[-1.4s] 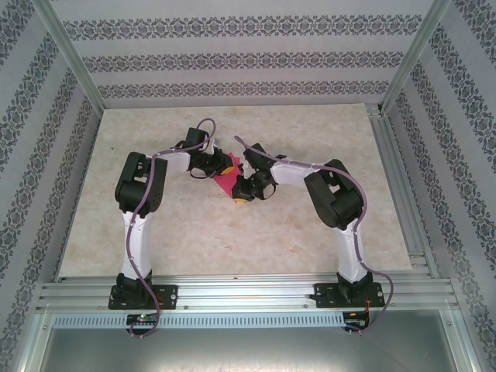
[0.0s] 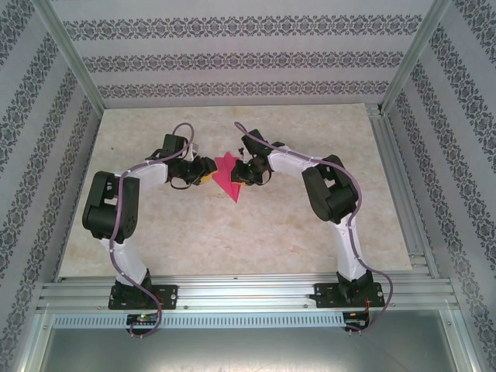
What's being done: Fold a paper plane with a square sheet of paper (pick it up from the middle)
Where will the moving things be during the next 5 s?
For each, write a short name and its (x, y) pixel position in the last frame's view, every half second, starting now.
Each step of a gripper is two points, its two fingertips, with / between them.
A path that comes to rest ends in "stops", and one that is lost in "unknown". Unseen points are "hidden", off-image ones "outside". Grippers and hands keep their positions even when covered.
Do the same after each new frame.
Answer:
pink folded paper: (229, 175) (230, 174) (231, 173) (232, 172) (232, 172) (232, 172) (233, 173) (233, 144) (250, 177) (268, 202) (272, 208)
robot's left gripper: (211, 176)/(217, 170) (208, 192)/(216, 181) (224, 200)/(232, 188) (237, 200)/(242, 191) (240, 196)/(243, 190) (241, 193)/(243, 189) (242, 192)/(243, 191) (232, 176)/(233, 176) (227, 203)/(228, 204) (245, 222)/(248, 233) (241, 221)/(259, 241)
robot's right gripper: (233, 182)/(236, 183) (236, 184)/(236, 184) (237, 178)/(238, 178) (237, 178)/(238, 179) (237, 177)/(238, 179) (237, 179)/(238, 180) (238, 179)/(241, 183) (278, 163)/(284, 167) (311, 169)/(318, 174) (316, 172)/(323, 178) (303, 184)/(317, 194)

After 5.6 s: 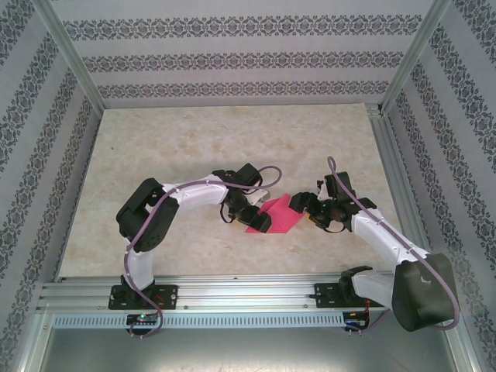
pink folded paper: (277, 215) (278, 213) (279, 211) (279, 209) (278, 208) (277, 206) (274, 205) (273, 205) (272, 204) (270, 202) (270, 201)
robot's left gripper: (247, 223)/(265, 230) (261, 223)/(265, 225) (261, 220)/(261, 220) (257, 217)/(258, 217) (251, 212)/(266, 212) (258, 215)/(267, 217) (259, 216)/(262, 216) (259, 216)/(261, 216) (259, 216)/(262, 216) (251, 206)/(263, 210) (258, 213)/(271, 223)
robot's right gripper: (290, 207)/(304, 217) (290, 209)/(304, 219) (291, 194)/(307, 203) (299, 175)/(315, 190) (291, 183)/(306, 198) (289, 184)/(304, 199) (285, 200)/(296, 208) (279, 207)/(283, 209) (283, 208)/(283, 208) stops

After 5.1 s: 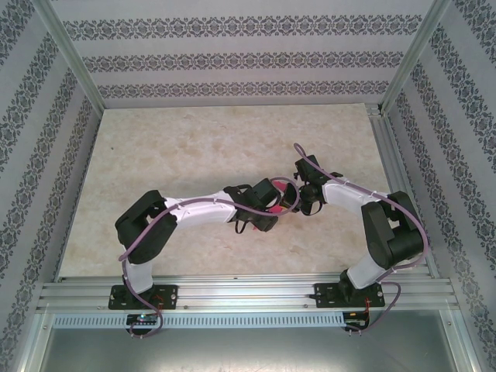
pink folded paper: (270, 201) (269, 198) (269, 195) (268, 194) (268, 192) (266, 190) (265, 188) (259, 182) (257, 181) (252, 179) (247, 178)
robot's left gripper: (258, 212)/(270, 222) (252, 214)/(265, 225) (256, 212)/(267, 222) (259, 215)/(263, 218) (263, 216)/(263, 217) (256, 211)/(256, 211) (259, 210)/(259, 211) (255, 203)/(255, 203) (253, 200)/(253, 200) (247, 198)/(247, 198) (247, 196)/(248, 196)
robot's right gripper: (280, 207)/(280, 207) (278, 204)/(278, 204) (277, 201)/(277, 201) (276, 200)/(276, 200) (276, 200)/(277, 200) (275, 195)/(282, 200) (275, 190)/(283, 195) (269, 182)/(278, 187) (267, 186)/(274, 189) (259, 186)/(266, 188) (252, 175)/(257, 178)

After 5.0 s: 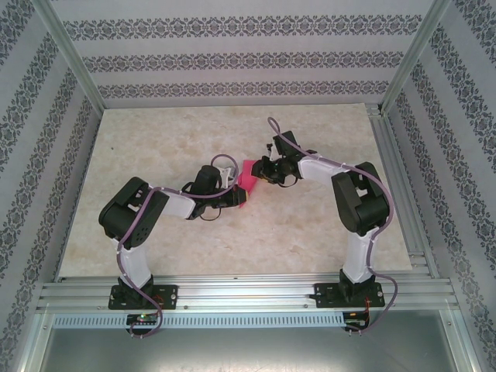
robot's right gripper: (252, 175)/(257, 178) (253, 172)/(253, 172) (252, 172)/(252, 172) (252, 172)/(252, 172) (253, 173)/(253, 174) (253, 173)/(253, 173) (252, 173)/(253, 173) (266, 157)/(284, 167) (282, 159)/(297, 170) (259, 177)/(269, 180) (248, 196)/(252, 197)

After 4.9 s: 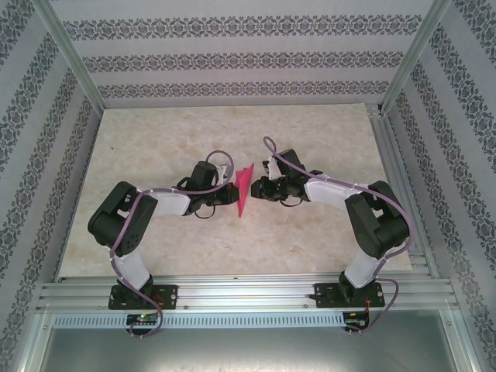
robot's right gripper: (250, 194)/(254, 195) (240, 200)/(242, 201) (239, 201)/(241, 202) (244, 198)/(246, 199) (239, 204)/(240, 205) (239, 207)/(241, 207) (241, 206)/(242, 206) (247, 200)/(248, 201) (238, 205)/(239, 205) stops

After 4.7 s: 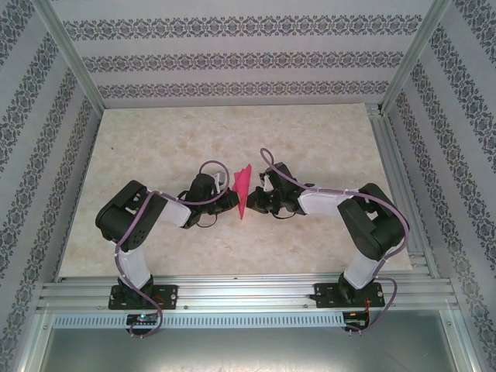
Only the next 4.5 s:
robot's left gripper: (239, 199)/(240, 199) (240, 199)/(240, 199) (238, 201)/(238, 200) (236, 200)/(237, 200) (237, 201)/(237, 201) (238, 201)/(238, 201) (237, 200)/(239, 199) (231, 187)/(238, 183) (231, 184)/(240, 179) (237, 197)/(242, 195)
robot's right gripper: (245, 206)/(246, 207) (241, 208)/(242, 208) (241, 210)/(242, 210) (239, 209)/(240, 210) (237, 212)/(238, 212) (240, 215)/(241, 215) stops

